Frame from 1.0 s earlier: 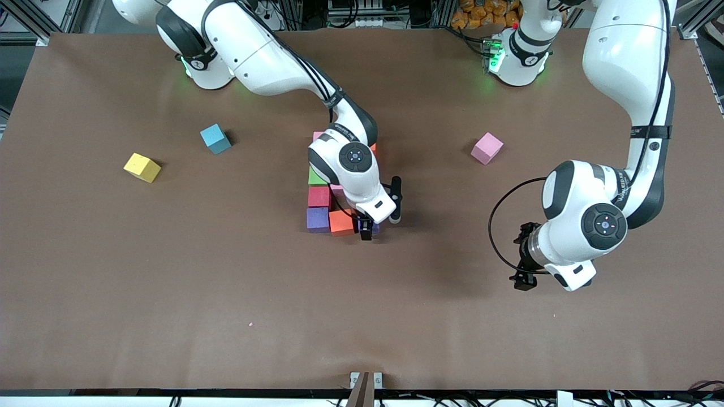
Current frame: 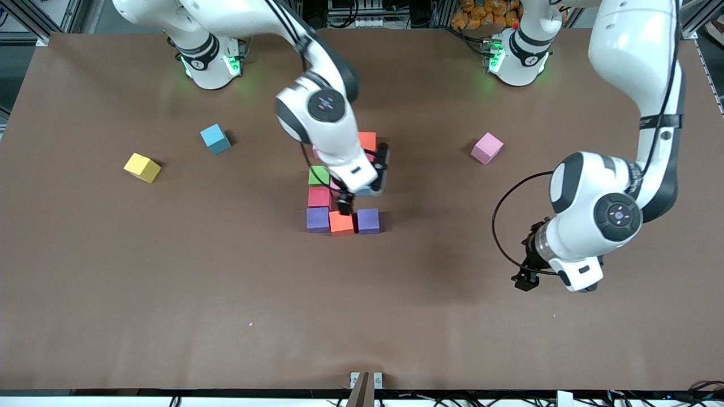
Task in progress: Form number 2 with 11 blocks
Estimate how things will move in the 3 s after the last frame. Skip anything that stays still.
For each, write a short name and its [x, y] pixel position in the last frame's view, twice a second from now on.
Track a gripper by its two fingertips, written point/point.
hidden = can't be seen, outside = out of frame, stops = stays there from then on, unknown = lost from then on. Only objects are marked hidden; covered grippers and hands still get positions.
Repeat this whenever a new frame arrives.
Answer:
robot's left gripper: [516, 280]/[524, 246] [541, 255]/[565, 227] [567, 213]/[603, 193] [582, 173]/[626, 161] [606, 143]/[657, 140] stops
robot's right gripper: [350, 212]/[356, 183] [223, 208]/[250, 178] [103, 183]/[146, 168] [51, 150]/[100, 146] [36, 153]/[85, 150] [32, 165]/[79, 163] [38, 165]/[85, 161]

